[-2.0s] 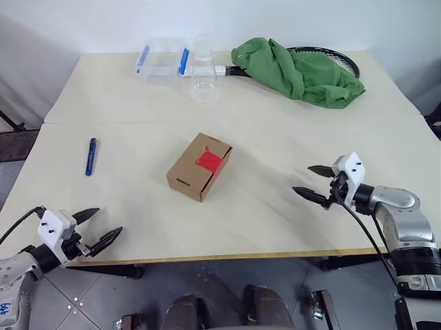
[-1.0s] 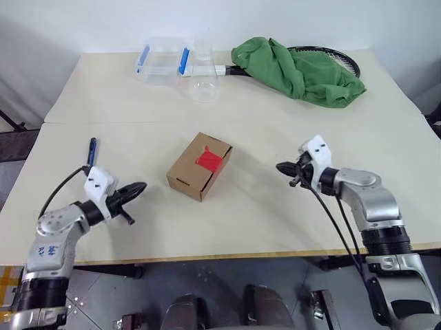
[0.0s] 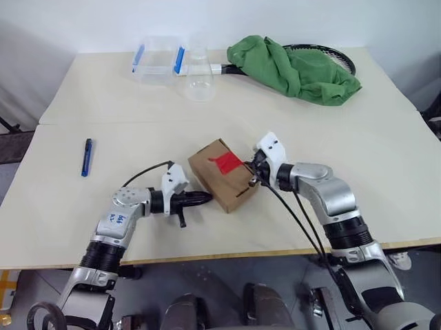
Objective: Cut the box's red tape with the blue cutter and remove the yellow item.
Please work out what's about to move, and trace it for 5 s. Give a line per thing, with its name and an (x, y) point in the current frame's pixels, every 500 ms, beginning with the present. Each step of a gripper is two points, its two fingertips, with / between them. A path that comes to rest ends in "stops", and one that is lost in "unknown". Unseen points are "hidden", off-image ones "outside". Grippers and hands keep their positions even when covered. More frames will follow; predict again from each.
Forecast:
cardboard box with red tape: (224, 175) (233, 178) (241, 178) (244, 183) (249, 191) stops
blue cutter: (86, 157) (86, 157) (96, 152) stops
left gripper: (212, 195)/(212, 198) (212, 201)/(212, 204) (191, 162)/(192, 165) (212, 161)/(213, 164) (216, 172)/(216, 174) (189, 168)/(195, 172) (125, 156)/(146, 165) (53, 163)/(89, 166) (55, 159)/(88, 157) (68, 155)/(95, 153) (80, 156)/(97, 157)
right gripper: (245, 162)/(245, 165) (263, 151)/(262, 153) (282, 171)/(282, 174) (272, 203)/(271, 206) (279, 208)/(279, 211) (287, 193)/(285, 200) (296, 159)/(288, 179) (294, 133)/(283, 161) (285, 135)/(275, 163) (283, 138)/(272, 165) (285, 134)/(273, 160)

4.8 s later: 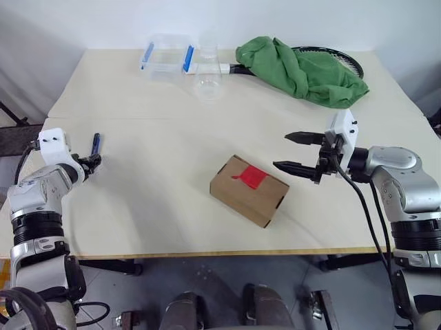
cardboard box with red tape: (249, 191) (249, 191) (249, 191) (249, 191) (249, 191) (249, 191) (249, 191) (249, 191) (246, 191) (241, 190) (239, 190)
blue cutter: (94, 152) (90, 152) (86, 153) (87, 153) (91, 154) (91, 154) (86, 153) (124, 177) (151, 204) (157, 223) (156, 230)
left gripper: (77, 155)/(100, 156) (85, 158)/(92, 159) (83, 161)/(89, 162) (78, 161)/(91, 163) (77, 162)/(95, 163) (84, 165)/(92, 166) (82, 166)/(89, 167) (116, 192)/(117, 195) (135, 212)/(135, 217) (137, 226)/(138, 233) (135, 231)/(135, 239)
right gripper: (285, 137)/(273, 163) (286, 131)/(274, 157) (286, 129)/(274, 156) (286, 129)/(274, 156) (286, 129)/(274, 156) (286, 128)/(273, 155) (286, 127)/(273, 154) (274, 131)/(265, 161) (223, 171)/(221, 191) (188, 205)/(192, 212) (177, 220)/(183, 222)

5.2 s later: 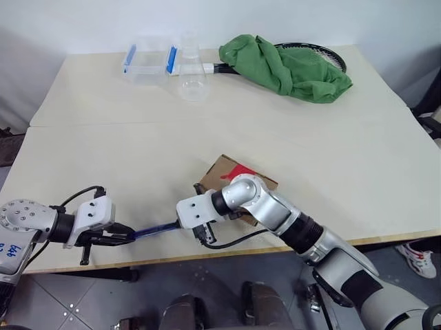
blue cutter: (156, 230) (156, 230) (158, 208) (159, 160) (188, 162) (192, 159) (192, 157) (196, 146) (202, 132) (229, 114) (266, 113)
left gripper: (134, 231)/(135, 239) (135, 230)/(136, 239) (138, 213)/(140, 221) (141, 168)/(145, 175) (172, 171)/(176, 177) (176, 169)/(180, 176) (176, 168)/(181, 175) (140, 150)/(159, 167) (123, 154)/(150, 178) (186, 181)/(200, 203) (218, 174)/(223, 185)
right gripper: (175, 223)/(181, 226) (151, 229)/(158, 232) (167, 195)/(167, 204) (212, 134)/(200, 154) (192, 143)/(179, 157) (196, 151)/(185, 167) (198, 151)/(191, 163) (201, 140)/(197, 148) (207, 128)/(205, 134) (233, 112)/(231, 118) (268, 111)/(266, 117)

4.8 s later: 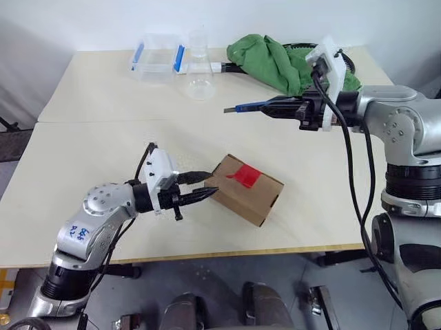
blue cutter: (260, 105) (275, 124) (274, 143) (274, 156) (280, 161) (285, 164) (302, 173) (337, 148) (340, 155) (332, 171) (325, 187)
left gripper: (213, 175)/(219, 188) (227, 173)/(229, 180) (234, 172)/(235, 175) (235, 170)/(235, 173) (236, 170)/(237, 173) (239, 171)/(240, 174) (239, 171)/(240, 174) (236, 166)/(237, 170) (231, 176)/(232, 180) (225, 191)/(226, 194) (220, 205)/(220, 208)
right gripper: (263, 104)/(261, 110) (275, 122)/(272, 129) (275, 141)/(272, 148) (275, 154)/(272, 160) (281, 160)/(278, 166) (287, 164)/(284, 171) (305, 172)/(301, 179) (337, 147)/(334, 154) (329, 145)/(325, 152) (309, 151)/(306, 157) (289, 157)/(286, 162)

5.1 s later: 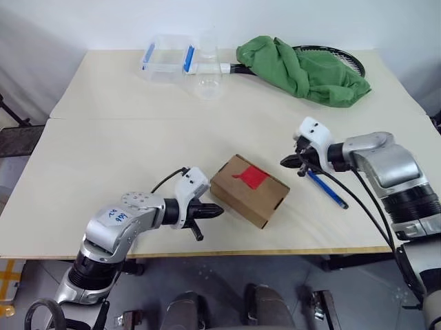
cardboard box with red tape: (249, 191) (242, 191) (219, 189) (222, 188) (222, 188) (221, 188) (222, 188) (225, 189) (225, 189) (224, 189) (221, 190)
left gripper: (223, 209)/(223, 212) (217, 193)/(217, 195) (197, 175)/(197, 178) (195, 161)/(195, 164) (218, 164)/(218, 167) stops
right gripper: (282, 161)/(280, 164) (258, 173)/(257, 177) (248, 177)/(246, 181) (274, 155)/(267, 164) (264, 146)/(245, 164) (262, 139)/(243, 156) (260, 143)/(243, 162) (268, 154)/(252, 175) (266, 168)/(255, 186) (250, 171)/(247, 177) (239, 175)/(238, 177)

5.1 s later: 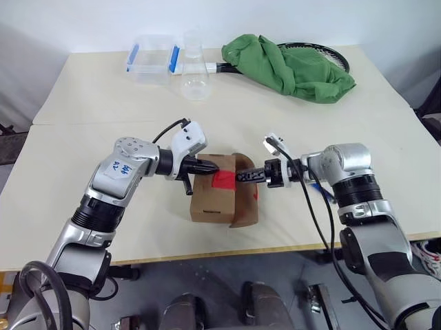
cardboard box with red tape: (220, 190) (224, 189) (232, 180) (238, 175) (231, 181) (231, 177) (232, 182) (233, 176) (231, 175) (229, 174) (225, 172)
blue cutter: (316, 185) (320, 186) (319, 185) (316, 184) (316, 184) (319, 185) (321, 185) (320, 184) (318, 183) (322, 185) (325, 186)
yellow ball: hidden hidden hidden hidden hidden (214, 186) (217, 188) (219, 182) (216, 182) (210, 182) (203, 184)
left gripper: (219, 167)/(219, 170) (216, 171)/(216, 174) (211, 169)/(211, 172) (205, 158)/(205, 161) (223, 156)/(223, 160) (200, 174)/(200, 177) (187, 193)/(187, 197) (191, 167)/(191, 169) (206, 168)/(206, 171) (194, 179)/(194, 182) (183, 188)/(183, 191)
right gripper: (237, 175)/(236, 178) (245, 179)/(244, 181) (247, 159)/(245, 162) (245, 143)/(243, 147) (243, 144)/(244, 150) (249, 139)/(250, 145) (255, 153)/(256, 157) (254, 146)/(255, 151) (252, 141)/(254, 148) (253, 135)/(254, 140) (252, 129)/(251, 131)

